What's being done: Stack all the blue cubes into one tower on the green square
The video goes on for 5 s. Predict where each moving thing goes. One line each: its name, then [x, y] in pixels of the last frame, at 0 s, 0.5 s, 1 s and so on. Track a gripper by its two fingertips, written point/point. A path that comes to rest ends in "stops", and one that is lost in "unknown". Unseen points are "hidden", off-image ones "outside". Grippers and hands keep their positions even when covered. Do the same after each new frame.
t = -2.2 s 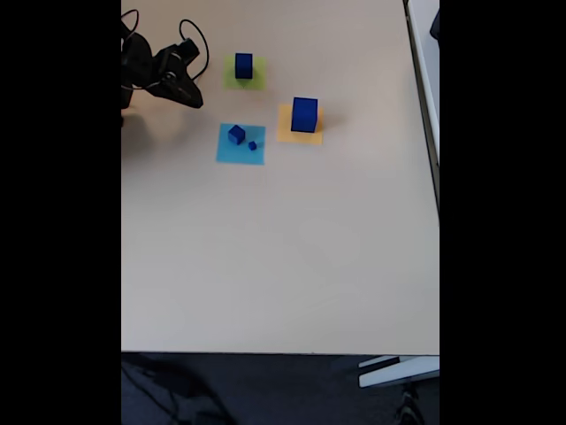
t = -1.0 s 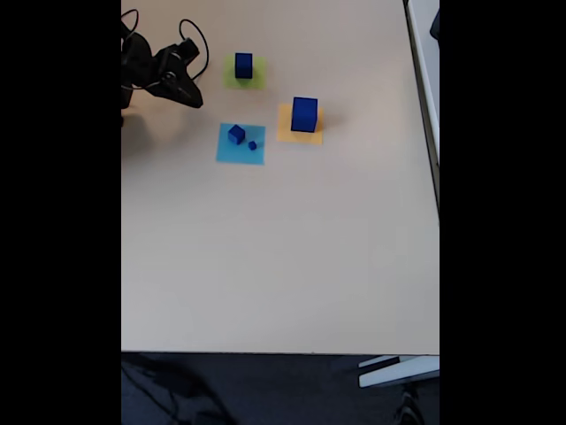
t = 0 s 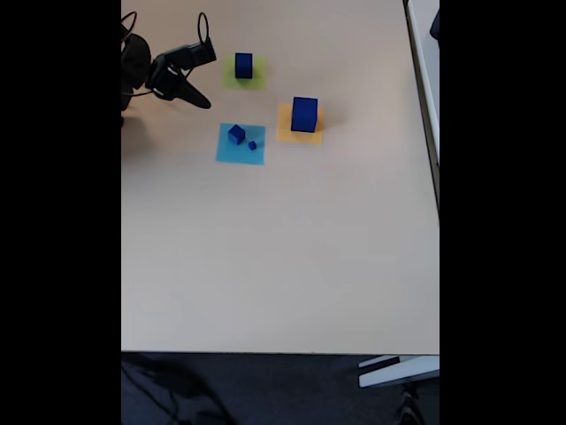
gripper: [211, 108]/[211, 108] [214, 115]/[214, 115] [236, 116]/[236, 118] [235, 110]/[230, 122] [244, 120]/[238, 134] [237, 114]/[231, 126] [239, 118]/[230, 133] [243, 124]/[229, 145] [242, 132]/[231, 148] [242, 133]/[239, 140] [240, 134]/[238, 140]

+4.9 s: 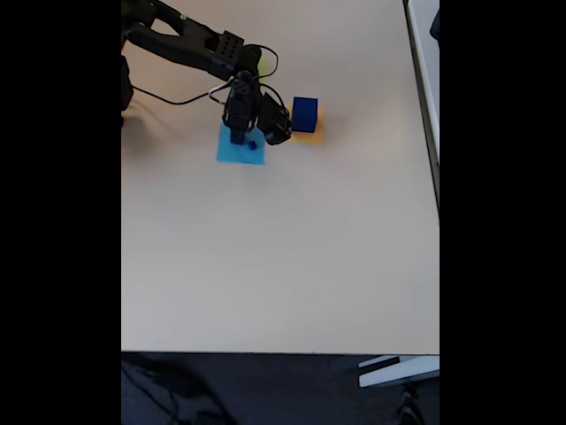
gripper: [241, 133]/[238, 140] [239, 136]/[238, 143] [240, 138]/[238, 151] [240, 136]/[237, 164] [250, 124]/[248, 156] [264, 130]/[262, 161] [261, 133]/[260, 158] [256, 134]/[257, 154] [254, 137]/[255, 151] [251, 139]/[251, 149] [250, 141]/[250, 148]

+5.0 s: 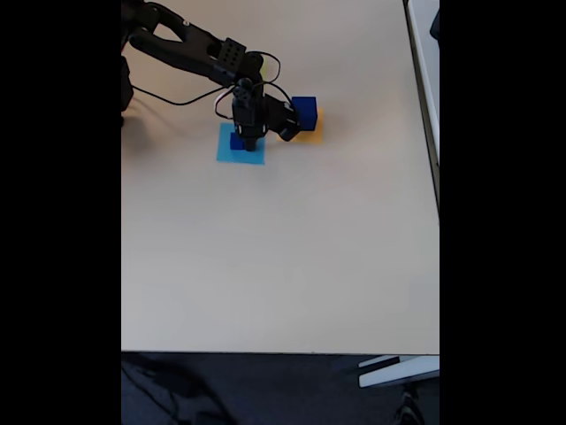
gripper: [250, 141]/[250, 148] [250, 142]/[250, 144] [255, 133]/[255, 136] [250, 120]/[250, 123] [241, 123]/[241, 125] [238, 128]/[238, 131] [237, 131]/[237, 133] [236, 131]/[236, 134] [235, 133]/[235, 135] [235, 133]/[234, 139] [234, 130]/[234, 141]

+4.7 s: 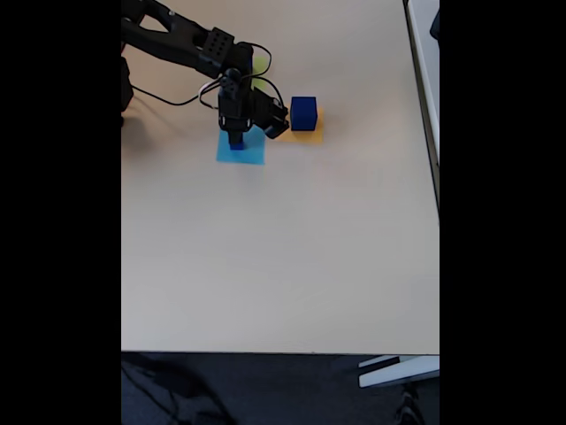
gripper: [235, 133]/[234, 141] [236, 126]/[235, 141] [257, 121]/[259, 149] [273, 104]/[278, 137] [293, 70]/[306, 110] [292, 58]/[299, 72] [248, 34]/[248, 34] [192, 60]/[192, 60] [192, 84]/[192, 84] [185, 109]/[185, 109] [185, 110]/[188, 109]

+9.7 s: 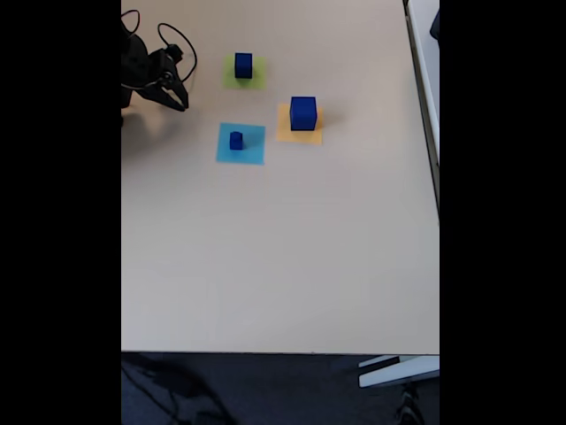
gripper: [185, 110]/[185, 110] [185, 110]/[185, 110] [185, 110]/[185, 110] [185, 110]/[185, 110] [185, 110]/[185, 110] [200, 104]/[200, 103] [215, 85]/[215, 85] [236, 91]/[236, 91] [256, 82]/[256, 82] [252, 78]/[252, 78] [248, 84]/[248, 89]

